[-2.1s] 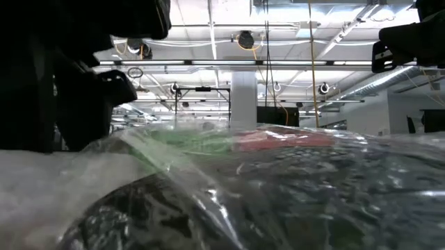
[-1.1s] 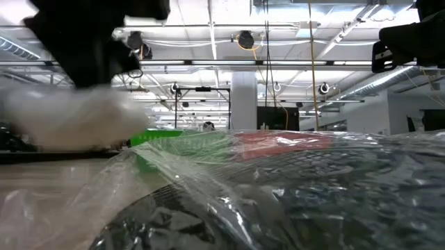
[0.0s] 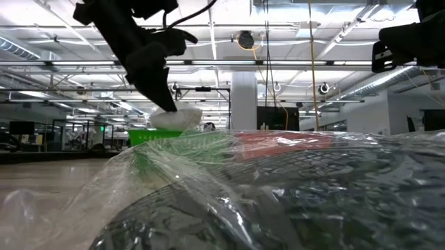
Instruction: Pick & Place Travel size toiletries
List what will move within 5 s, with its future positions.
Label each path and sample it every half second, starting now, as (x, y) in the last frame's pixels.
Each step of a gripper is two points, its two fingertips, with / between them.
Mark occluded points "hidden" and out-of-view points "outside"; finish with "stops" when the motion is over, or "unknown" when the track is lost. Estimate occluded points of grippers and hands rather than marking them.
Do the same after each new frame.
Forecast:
white item in clear bag: (176, 119) (170, 127) (165, 133) (165, 132) (165, 132) hidden hidden (165, 132) stops
black oval item in clear bag: (282, 197) (282, 197) (282, 197) (282, 197) (282, 197) (290, 200) (300, 198) (306, 119) (300, 40) (285, 124) (284, 133)
robot's left gripper: (176, 113)/(176, 113) (161, 131)/(160, 131) (171, 118)/(172, 117) (192, 61)/(182, 36) (203, 94)/(160, 45) (206, 181)/(167, 145) (205, 169)/(199, 159) (233, 34)/(233, 34) (256, 9)/(256, 9) (260, 98)/(260, 98) (254, 89)/(257, 87)

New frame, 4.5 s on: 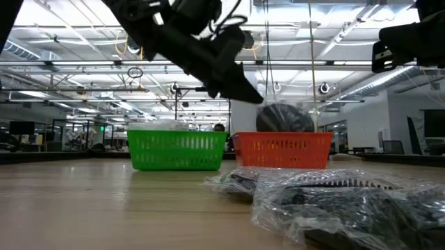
black oval item in clear bag: (285, 124) (284, 133) (283, 142) (282, 149) stops
black oval item in clear bag: (268, 183) (268, 183) (268, 183) (268, 183) (268, 183) (268, 184) (267, 164) (265, 74) (272, 84) (281, 119) (280, 142)
robot's left gripper: (260, 98)/(260, 98) (254, 89)/(257, 87) (252, 27)/(250, 9) (241, 90)/(232, 69) (242, 165)/(242, 158) (239, 173)/(238, 167) (244, 157)/(244, 157) (251, 18)/(251, 18) (256, 38)/(256, 38) (269, 78)/(269, 77) (250, 67)/(254, 54)

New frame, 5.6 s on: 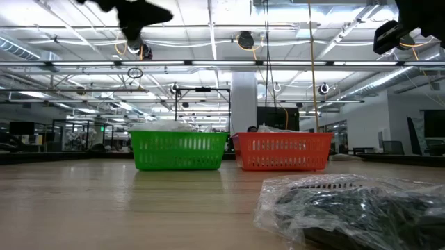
dark comb in clear bag: (358, 212) (358, 212) (358, 212) (358, 212) (359, 217) (362, 194) (294, 66) (284, 84) (290, 140) (291, 151) (291, 151)
robot's left gripper: (173, 14)/outside (122, 31)/(103, 7) (111, 45)/(95, 25) (111, 49)/(95, 28) (111, 50)/(95, 28) (111, 49)/(95, 27) (111, 49)/(95, 27) (111, 49)/(95, 27) (111, 49)/(95, 27) (111, 45)/(96, 18) (116, 37)/(107, 8)
robot's right gripper: outside outside outside outside/(263, 37) (342, 186)/(289, 186) (319, 186)/(305, 186) (270, 26)/(270, 26) (264, 78)/(264, 78) (270, 114)/(269, 114) (324, 8)/(315, 29) (356, 45)/(344, 64)

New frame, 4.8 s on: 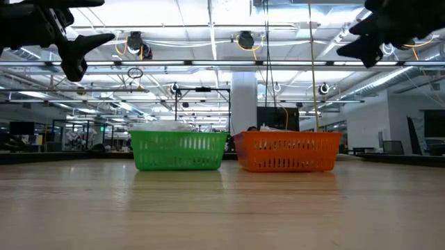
robot's left gripper: (114, 31)/(102, 1) (116, 63)/(109, 46) (117, 77)/(113, 65) (113, 69)/(110, 59) stops
robot's right gripper: (350, 29)/(338, 50) (358, 50)/(343, 68) (366, 42)/(349, 60) (372, 35)/(352, 51) stops

